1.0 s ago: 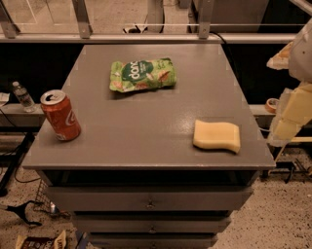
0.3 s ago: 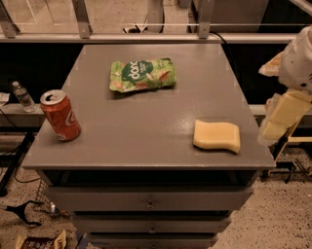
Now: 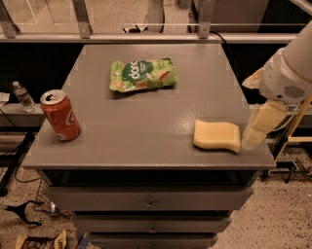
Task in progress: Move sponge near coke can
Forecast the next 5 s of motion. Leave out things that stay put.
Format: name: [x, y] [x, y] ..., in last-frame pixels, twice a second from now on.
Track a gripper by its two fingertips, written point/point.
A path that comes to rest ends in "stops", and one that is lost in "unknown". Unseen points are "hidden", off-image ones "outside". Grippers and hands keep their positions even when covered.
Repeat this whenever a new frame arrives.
yellow sponge: [216, 136] [216, 136] [216, 136] [215, 134] [214, 130] [201, 130] [189, 129] [162, 130] [141, 135] [128, 132] [121, 131]
robot gripper: [247, 147]/[243, 84] [232, 155]/[228, 99] [223, 157]/[219, 111] [219, 147]/[216, 121] [217, 141]/[214, 118] [206, 140]/[202, 117] [195, 140]/[189, 115] [169, 140]/[161, 116] [149, 143]/[139, 122] [137, 140]/[126, 118] [129, 139]/[118, 117]

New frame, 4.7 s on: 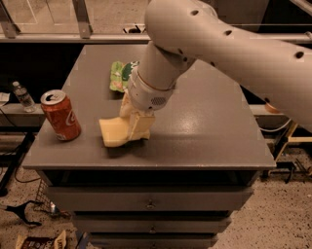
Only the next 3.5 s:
yellow sponge: [124, 130] [119, 131] [113, 132] [112, 132] [111, 132] [112, 135] [113, 137] [114, 139]
robot gripper: [133, 139]/[122, 116] [127, 139]/[116, 117] [122, 140]/[111, 117] [121, 141]/[109, 117] [120, 143]/[108, 116] [131, 143]/[114, 104] [141, 144]/[120, 92] [148, 144]/[124, 84]

